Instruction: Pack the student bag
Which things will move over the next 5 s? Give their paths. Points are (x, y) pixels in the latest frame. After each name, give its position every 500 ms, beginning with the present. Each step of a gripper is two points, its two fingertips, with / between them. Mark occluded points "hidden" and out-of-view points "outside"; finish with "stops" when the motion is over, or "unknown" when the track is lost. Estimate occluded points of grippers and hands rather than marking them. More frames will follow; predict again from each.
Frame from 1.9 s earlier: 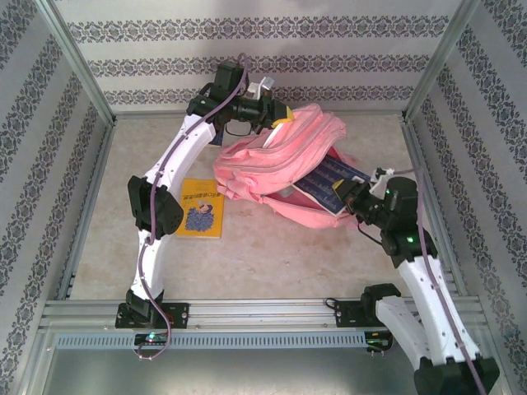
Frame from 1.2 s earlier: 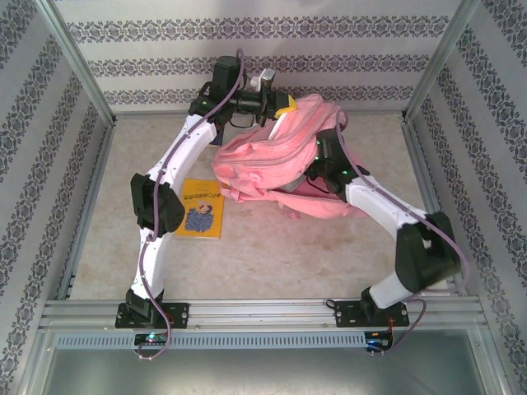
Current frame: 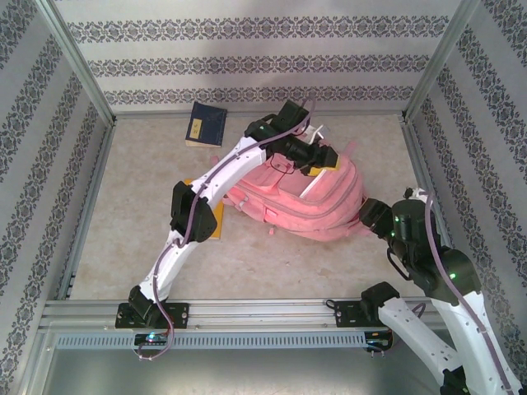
pink backpack: (294, 186) (295, 184) (297, 182) (300, 180) (305, 179) (315, 179) stops
yellow picture book: (200, 208) (200, 208) (201, 208) (203, 208) (204, 207) (203, 207) (204, 211) (212, 206) (232, 176) (253, 154) (271, 146)
robot's left gripper: (326, 171)/(336, 167) (209, 157)/(227, 150) (175, 203)/(190, 191) (180, 212)/(192, 200) (185, 216)/(190, 210) (185, 219)/(188, 215) (190, 227)/(193, 224) (188, 226)/(198, 215) (205, 201)/(215, 186) (244, 149)/(247, 142) (263, 133)/(263, 132)
robot's right gripper: (369, 204)/(391, 217) (294, 197)/(317, 196) (210, 204)/(227, 204) (208, 222)/(228, 221) (212, 211)/(228, 215) (214, 200)/(224, 207) (201, 216)/(210, 221) (213, 216)/(216, 217) (234, 187)/(236, 188) (259, 170)/(259, 171) (277, 167)/(278, 168)

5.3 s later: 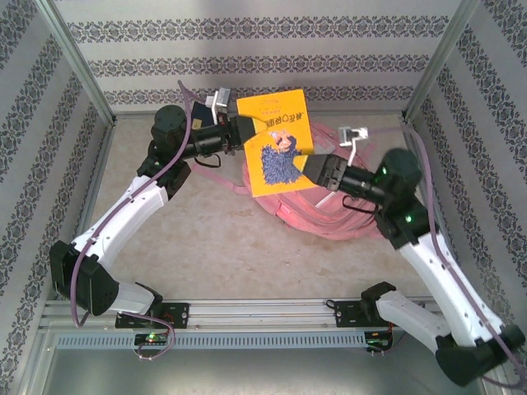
pink backpack: (313, 179) (313, 179) (313, 179) (313, 179) (313, 179) (313, 179) (313, 179) (313, 179) (312, 179) (304, 175) (301, 172)
yellow picture book: (278, 142) (287, 113) (298, 114) (318, 131) (350, 163) (382, 195) (397, 206) (399, 203) (393, 198) (352, 187) (321, 177)
robot's left gripper: (265, 128)/(266, 127) (276, 103)/(276, 100) (281, 104)/(281, 102) (288, 122)/(295, 112) (332, 169)/(345, 168) (335, 190)/(345, 190) (337, 191)/(345, 192) (343, 188)/(344, 188) (315, 138)/(315, 138) (301, 130)/(301, 129) (301, 127)/(301, 127)
robot's right gripper: (294, 160)/(299, 162) (299, 141)/(301, 146) (307, 131)/(308, 134) (345, 138)/(347, 141) (408, 183)/(413, 186) (400, 204)/(404, 207) (390, 211)/(394, 214) (390, 214)/(394, 217) (401, 205)/(406, 208) (353, 196)/(355, 199) (332, 173)/(333, 176)

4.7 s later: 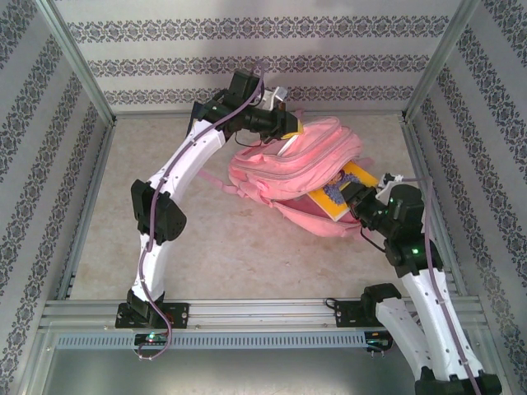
pink backpack: (301, 174) (301, 170) (301, 170) (303, 183) stops
yellow picture book: (336, 182) (311, 173) (303, 171) hidden hidden hidden hidden hidden hidden hidden hidden
navy book with yellow label: (206, 124) (206, 124) (206, 124) (206, 124) (206, 124) (206, 125) (205, 126) (199, 150) (193, 193) (205, 228) (207, 234)
robot's left gripper: (300, 130)/(300, 130) (302, 123)/(302, 123) (299, 122)/(300, 122) (295, 134)/(300, 130) (238, 126)/(254, 116) (202, 128)/(217, 118) (196, 140)/(207, 125) (191, 154)/(202, 139) (181, 211)/(194, 196) (193, 248)/(209, 231) (177, 239)/(193, 222)
robot's right gripper: (341, 187)/(343, 190) (319, 176)/(320, 179) (314, 160)/(327, 175) (361, 177)/(380, 190) (333, 176)/(356, 181) (304, 182)/(325, 185) (301, 190)/(321, 193) (307, 189)/(326, 193) (300, 193)/(319, 195) (245, 222)/(261, 218) (218, 233)/(235, 229)

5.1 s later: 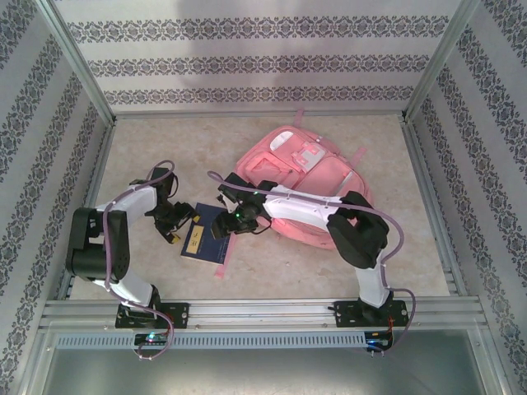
navy book with yellow label: (207, 234) (207, 234) (208, 233) (217, 233) (225, 222) (240, 191) (255, 173) (262, 170) (264, 155) (262, 109) (269, 102)
robot's left gripper: (180, 237)/(195, 222) (182, 239)/(193, 227) (187, 239)/(192, 232) (208, 247)/(210, 244) (201, 248)/(212, 234) (206, 195)/(217, 181) (234, 157)/(239, 149) (254, 157)/(254, 156) (256, 146)/(256, 146) (250, 102)/(251, 100) (256, 100)/(256, 99)
robot's right gripper: (219, 235)/(235, 231) (224, 231)/(237, 231) (215, 228)/(231, 229) (211, 224)/(223, 228) (220, 223)/(223, 223) (237, 178)/(239, 178) (249, 159)/(250, 160) (261, 156)/(261, 157) (291, 145)/(297, 148) (291, 147)/(293, 151) (284, 122)/(284, 126)

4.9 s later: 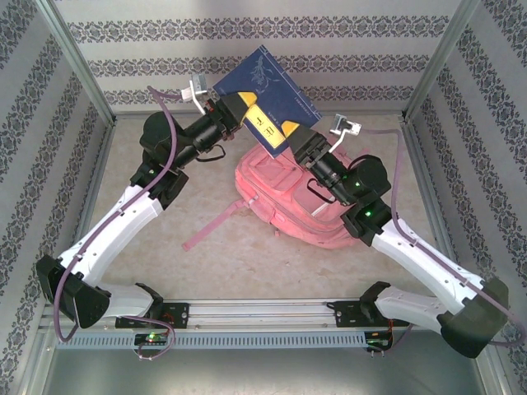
pink backpack: (306, 186) (306, 186) (306, 186) (306, 186) (306, 186) (306, 186) (303, 182) (298, 175) (292, 167) stops
navy book with yellow label: (267, 101) (278, 106) (345, 143) (403, 196) (408, 219) (402, 221) (390, 212) (361, 194) (332, 175) hidden hidden
robot's left gripper: (254, 98)/(254, 97) (259, 104)/(259, 102) (276, 118)/(288, 112) (323, 185)/(338, 185) (334, 194)/(346, 194) (340, 199)/(341, 199) (333, 171)/(333, 171) (300, 129)/(300, 129) (301, 122)/(301, 122) (302, 122)/(302, 122) (291, 122)/(291, 122)
robot's right gripper: (285, 124)/(285, 129) (282, 120)/(282, 121) (347, 138)/(349, 140) (403, 207)/(407, 209) (402, 220)/(406, 222) (395, 225)/(399, 227) (406, 216)/(409, 218) (372, 205)/(375, 207) (335, 179)/(336, 181) (313, 180)/(314, 182) (282, 164)/(298, 177)

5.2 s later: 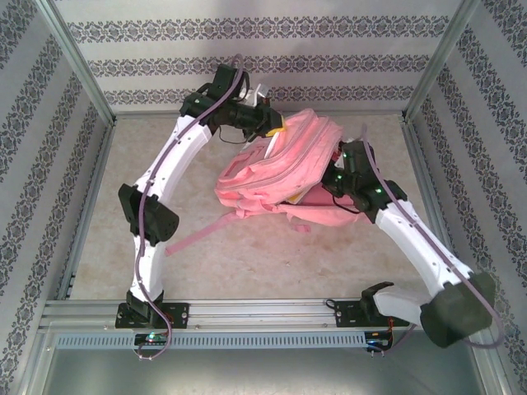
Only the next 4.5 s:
pink backpack: (287, 170) (272, 178) (261, 184) (268, 177) stops
robot's left gripper: (283, 127)/(283, 127) (264, 156)/(264, 156) (283, 168)/(283, 168) (297, 157)/(300, 153) (264, 156)/(277, 146) (228, 172)/(241, 160) (227, 179)/(239, 167) (227, 175)/(238, 163) (227, 177)/(238, 165) (226, 183)/(237, 171)
robot's right gripper: (302, 164)/(320, 177) (344, 190)/(356, 199) (324, 194)/(334, 198) (290, 224)/(302, 223) (278, 238)/(295, 234) (263, 237)/(284, 237) (284, 226)/(296, 229) (284, 235)/(298, 233) (263, 233)/(281, 228) (271, 227)/(279, 226)

